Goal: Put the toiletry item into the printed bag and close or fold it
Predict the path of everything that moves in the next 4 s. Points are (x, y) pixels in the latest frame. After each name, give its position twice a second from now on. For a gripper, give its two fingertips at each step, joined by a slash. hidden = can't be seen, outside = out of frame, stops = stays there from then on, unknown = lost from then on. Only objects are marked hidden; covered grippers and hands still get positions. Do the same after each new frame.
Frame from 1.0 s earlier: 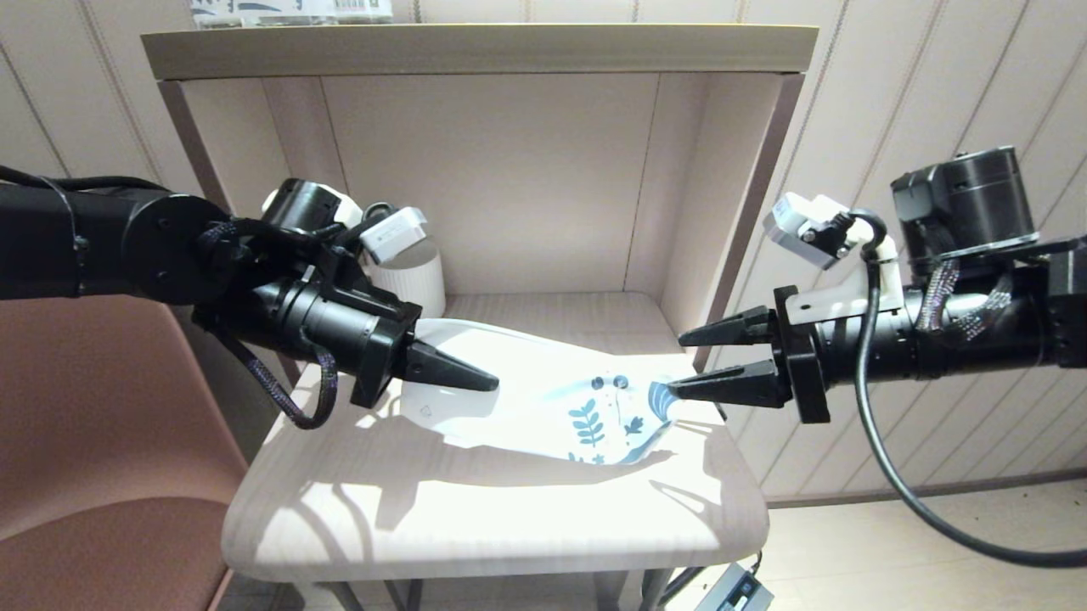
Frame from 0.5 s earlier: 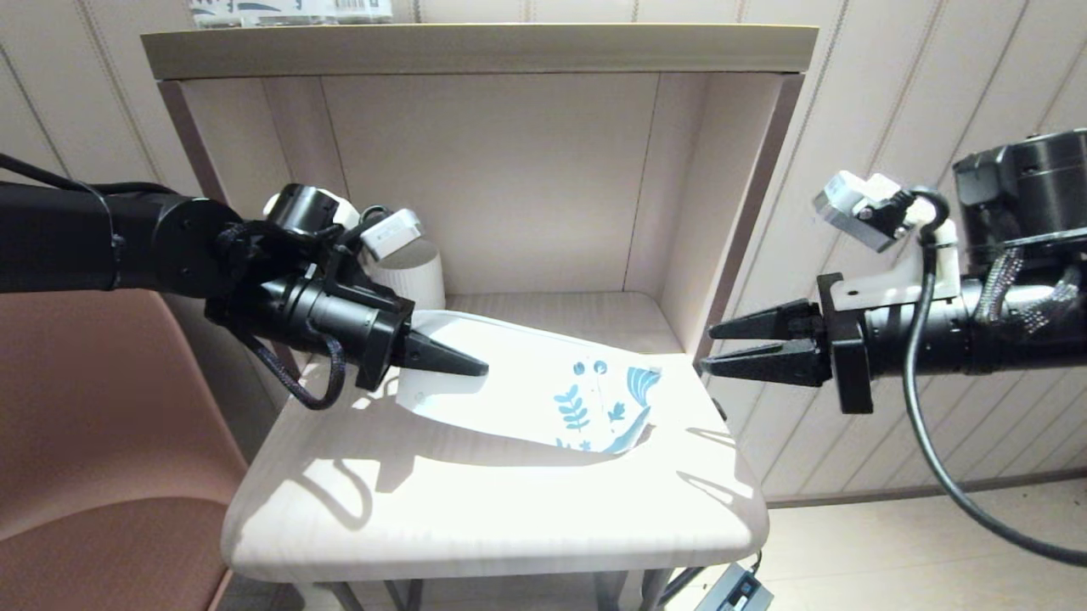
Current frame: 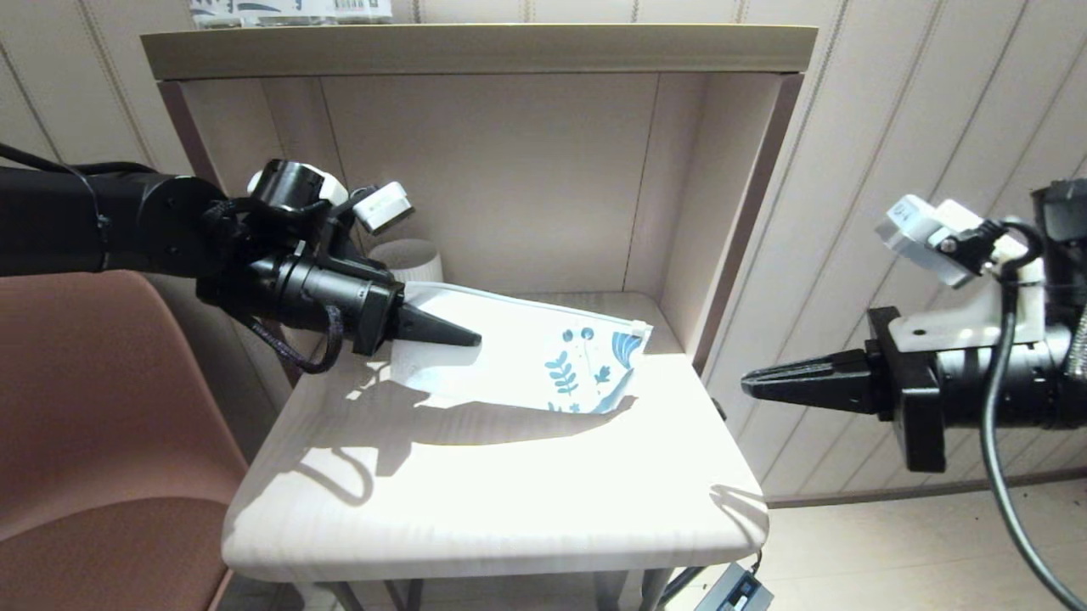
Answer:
white zip bag with blue leaf print: (515, 351) (520, 373) (523, 382) stops
robot's left gripper: (478, 337)/(478, 338) (478, 324)/(484, 336) (444, 290)/(455, 305) (380, 290)/(382, 314) (71, 412)/(70, 415) outside outside outside outside
robot's right gripper: (745, 391)/(745, 388) (751, 397)/(752, 394) (751, 408)/(751, 405) (773, 408)/(773, 405) (929, 469)/(929, 465) outside outside outside outside

